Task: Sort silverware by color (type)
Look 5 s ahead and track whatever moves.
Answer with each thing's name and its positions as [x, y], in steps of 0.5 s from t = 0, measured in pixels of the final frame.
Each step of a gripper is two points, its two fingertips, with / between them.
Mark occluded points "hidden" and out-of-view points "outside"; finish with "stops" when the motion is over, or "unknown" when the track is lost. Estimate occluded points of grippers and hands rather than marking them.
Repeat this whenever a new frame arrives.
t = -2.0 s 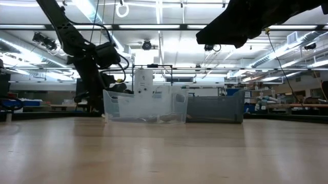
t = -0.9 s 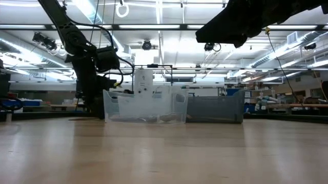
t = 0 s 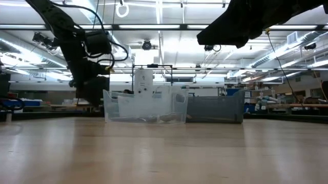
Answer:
wooden spoon: [97, 104] [107, 77] [136, 32] [139, 3] hidden hidden hidden hidden [181, 20] [192, 54] [203, 80]
robot's left gripper: [96, 107]/[96, 107] [113, 76]/[114, 76] [140, 29]/[140, 29] outside outside outside outside outside [169, 29]/[169, 24] [158, 62]/[158, 57] [153, 57]/[152, 51]
robot's right gripper: [198, 39]/[198, 43] [198, 41]/[199, 44] [180, 32]/[183, 36] [166, 19]/[168, 23] [161, 11]/[164, 15] [159, 6]/[163, 11] [161, 12]/[163, 14] [163, 17]/[163, 17] [182, 42]/[182, 42] [201, 72]/[202, 72] [219, 97]/[220, 97]

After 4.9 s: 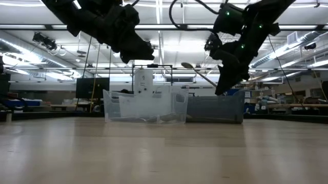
wooden spoon: [201, 76] [207, 99] [208, 114] stops
robot's left gripper: [153, 58]/[153, 52] [151, 51]/[150, 45] [139, 50]/[138, 45] [121, 44]/[120, 39] [105, 47]/[103, 40] [98, 58]/[97, 53] [94, 64]/[93, 61] stops
robot's right gripper: [216, 93]/[217, 93] [224, 110]/[225, 110] [221, 105]/[224, 107] [206, 81]/[208, 83] [222, 66]/[224, 70] [238, 58]/[239, 62] [243, 52]/[244, 58] stops

